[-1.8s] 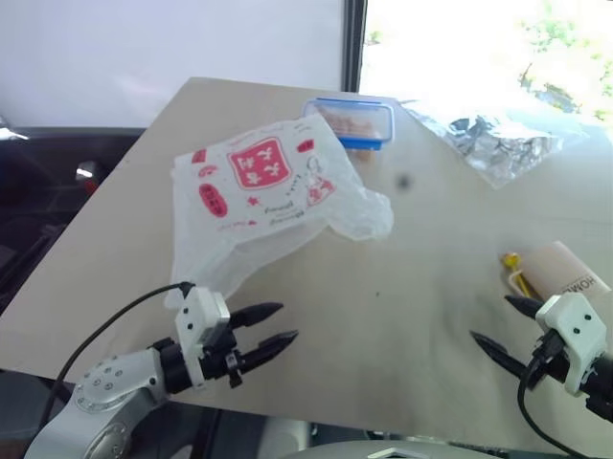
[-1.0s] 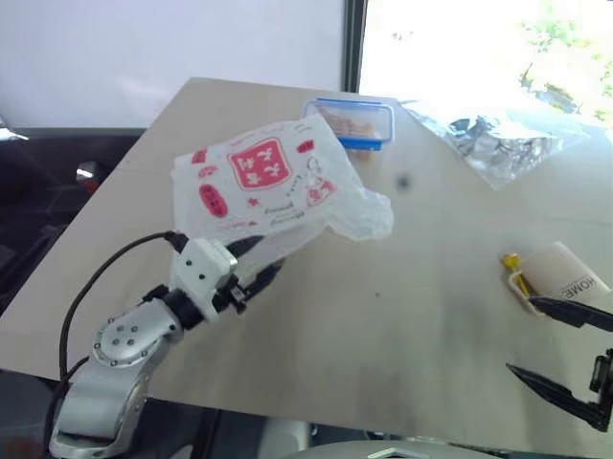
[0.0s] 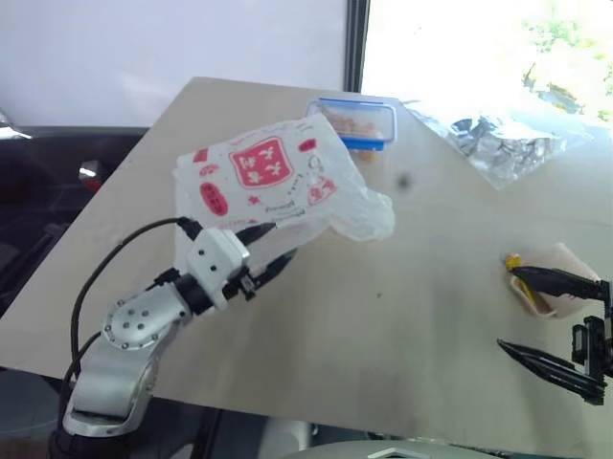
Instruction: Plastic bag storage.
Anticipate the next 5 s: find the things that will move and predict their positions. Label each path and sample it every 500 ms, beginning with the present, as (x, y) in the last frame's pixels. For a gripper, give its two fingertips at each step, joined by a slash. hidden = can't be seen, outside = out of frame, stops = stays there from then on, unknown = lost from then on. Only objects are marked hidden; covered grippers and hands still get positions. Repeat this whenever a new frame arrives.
white plastic bag with red print: (273, 198) (274, 198) (282, 191) (293, 180) (295, 179) (298, 176) (297, 172) (313, 170) (352, 179) (352, 191) (350, 188)
pale pink mug: (558, 278) (558, 278) (558, 278) (561, 277) (566, 273) (573, 249) (456, 223) (361, 204) (377, 196) (340, 189) hidden
left gripper: (277, 224)/(298, 249) (263, 212)/(275, 231) (263, 182)/(268, 195) (277, 149)/(280, 158) (282, 147)/(285, 156) (292, 134)/(295, 144) (303, 120)/(307, 131) (303, 116)/(309, 125) (338, 141)/(347, 149) (340, 142)/(346, 150) (324, 155)/(330, 162)
right gripper: (509, 270)/(496, 340) (497, 275)/(484, 345) (493, 277)/(471, 332) (515, 282)/(486, 313) (540, 284)/(521, 308) (551, 257)/(533, 275) (452, 226)/(430, 253) (369, 206)/(348, 238) (385, 201)/(360, 234) (347, 189)/(333, 220) (361, 175)/(345, 216)

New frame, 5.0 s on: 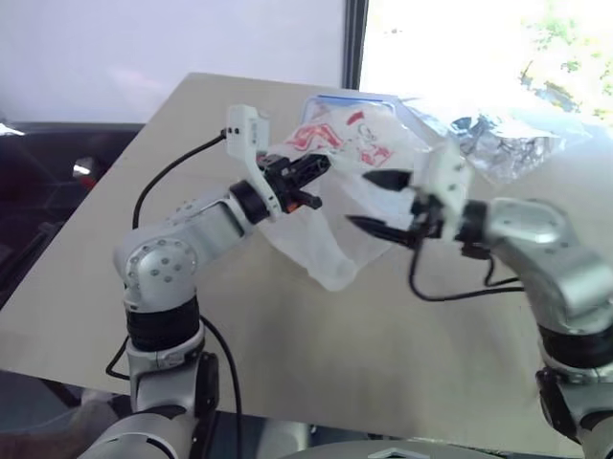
white plastic bag with red print: (350, 188) (352, 188) (354, 187) (354, 187) (354, 187) (350, 187) (352, 184) (347, 180) (347, 175) stops
small yellow spoon: hidden hidden hidden (529, 273) (524, 271) (413, 229) (340, 189) (325, 180) stops
left gripper: (324, 155)/(330, 162) (321, 152)/(327, 158) (318, 148)/(324, 155) (321, 149)/(327, 156) (322, 149)/(328, 157) (318, 146)/(325, 153) (305, 144)/(311, 151) (306, 137)/(312, 144) stops
right gripper: (361, 175)/(345, 216) (437, 209)/(421, 236) (512, 244)/(497, 255) (520, 255)/(497, 268) (512, 260)/(496, 269) (402, 224)/(395, 234) (348, 176)/(328, 199) (391, 172)/(367, 206) (447, 157)/(415, 189) (456, 148)/(432, 164) (447, 145)/(438, 150)

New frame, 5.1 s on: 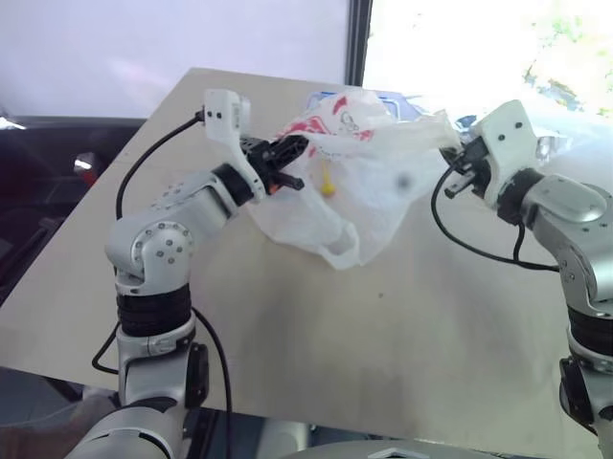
white plastic bag with red print: (346, 174) (342, 183) (342, 184) (344, 179) (343, 176) (333, 152) (361, 121) (382, 132) (398, 160) (400, 180) (402, 201)
pale pink mug: (322, 178) (324, 179) (325, 179) (325, 176) (323, 173) (320, 168) (334, 208) (350, 200) (364, 191) (365, 197) (365, 203)
small yellow spoon: (326, 179) (328, 182) (330, 181) (328, 175) hidden (314, 168) hidden hidden hidden hidden (391, 219)
left gripper: (304, 135)/(309, 142) (297, 235)/(300, 254) (323, 275)/(331, 286) (361, 219)/(367, 222) (357, 178)/(361, 180) (308, 157)/(312, 159) (191, 31)/(204, 31) (230, 36)/(239, 38) (288, 104)/(294, 108) (271, 176)/(288, 187) (255, 248)/(282, 266)
right gripper: (444, 144)/(439, 148) (438, 162)/(433, 165) (433, 174)/(429, 177) (432, 181)/(427, 184) (430, 183)/(426, 186) (429, 132)/(425, 136) outside outside (544, 106)/(535, 113) (536, 193)/(516, 216) (529, 281)/(496, 318)

